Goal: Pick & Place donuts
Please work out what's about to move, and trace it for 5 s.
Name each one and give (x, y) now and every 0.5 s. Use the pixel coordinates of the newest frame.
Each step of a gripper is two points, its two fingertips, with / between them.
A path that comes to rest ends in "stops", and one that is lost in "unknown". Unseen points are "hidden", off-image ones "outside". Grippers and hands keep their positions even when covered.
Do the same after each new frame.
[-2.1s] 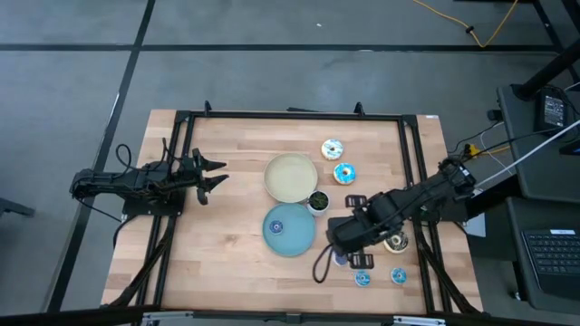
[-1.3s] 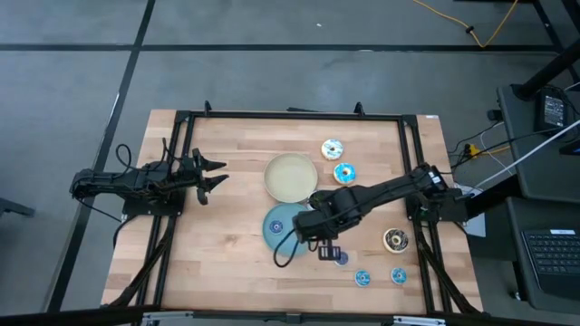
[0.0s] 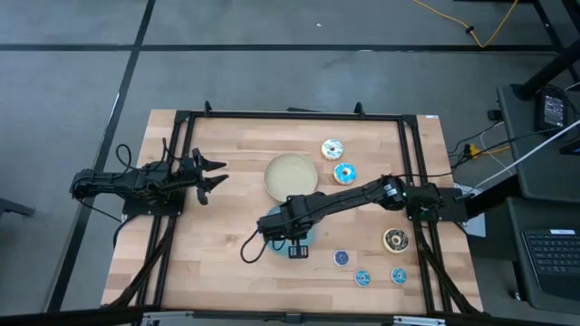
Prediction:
robot's right gripper: (296, 231)/(296, 230) (292, 234)/(292, 233) (287, 237)/(287, 236) (287, 238)/(287, 237) (286, 240)/(286, 235) (286, 241)/(286, 232) (290, 240)/(292, 230) (296, 244)/(301, 235) (333, 248)/(339, 239) (370, 256)/(376, 247) (393, 273)/(397, 264)

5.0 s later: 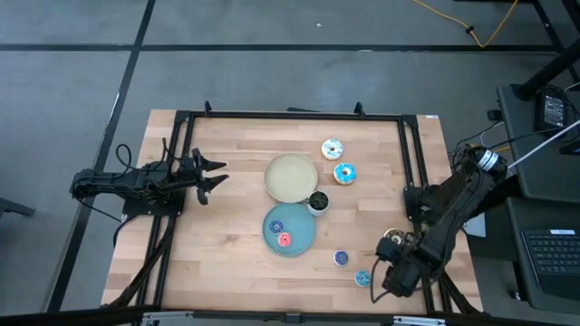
robot's right gripper: (393, 273)/(397, 264) (402, 274)/(407, 265) (400, 276)/(404, 267) (399, 275)/(403, 267) (399, 275)/(403, 267) (400, 277)/(401, 274) (395, 275)/(396, 271) (385, 271)/(386, 267) (370, 266)/(371, 262) (343, 249)/(343, 245) (318, 233)/(317, 229)

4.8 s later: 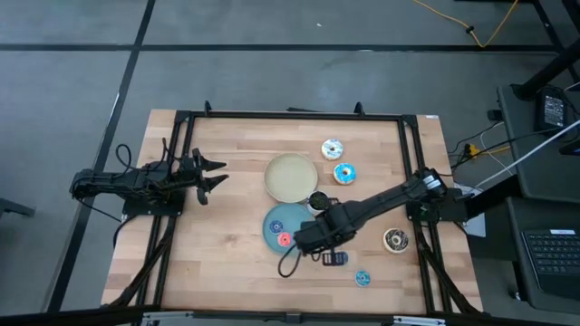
robot's right gripper: (327, 235)/(327, 232) (309, 233)/(309, 230) (301, 238)/(300, 234) (299, 240)/(298, 237) (300, 241)/(299, 237) (302, 244)/(300, 233) (299, 242)/(297, 231) (296, 242)/(300, 232) (296, 251)/(303, 242) (305, 258)/(312, 249) (330, 260)/(340, 253)

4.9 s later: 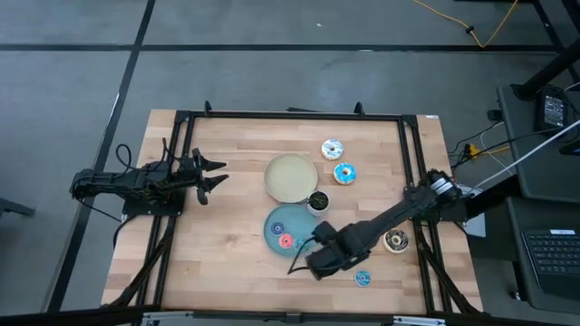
robot's right gripper: (325, 258)/(334, 251) (345, 265)/(354, 259) (359, 275)/(366, 267) (363, 277)/(370, 269) (363, 276)/(369, 269) (364, 277)/(366, 275) (359, 277)/(360, 274) (346, 270)/(346, 267) (326, 258)/(326, 255) (308, 244)/(307, 241) (297, 234)/(297, 231)

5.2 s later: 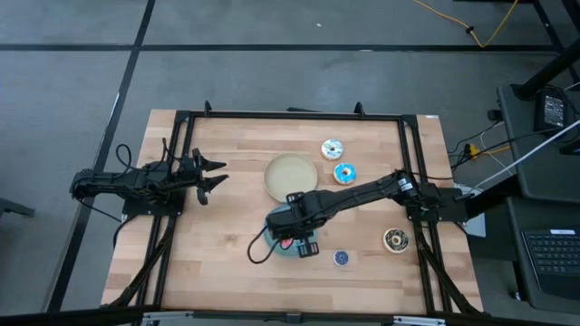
robot's right gripper: (299, 231)/(298, 228) (299, 225)/(298, 222) (292, 213)/(291, 211) (286, 199)/(285, 196) (289, 200)/(289, 197) (286, 207)/(286, 205) (288, 215)/(287, 212) (288, 216)/(287, 213) (289, 216)/(286, 205) (283, 213)/(280, 201) (279, 213)/(277, 201)

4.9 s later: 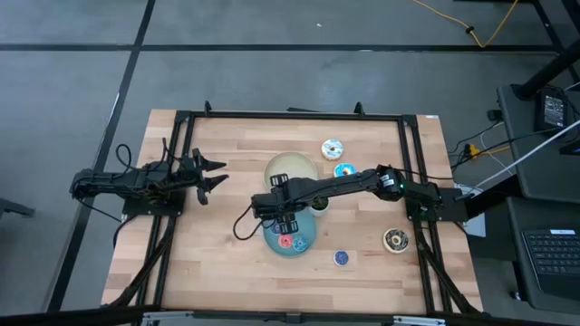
robot's right gripper: (281, 212)/(279, 199) (280, 217)/(278, 204) (284, 222)/(284, 208) (308, 226)/(308, 212) (339, 227)/(342, 214) (342, 238)/(347, 226) (344, 242)/(351, 232) (341, 254)/(349, 246) (340, 258)/(348, 250) stops

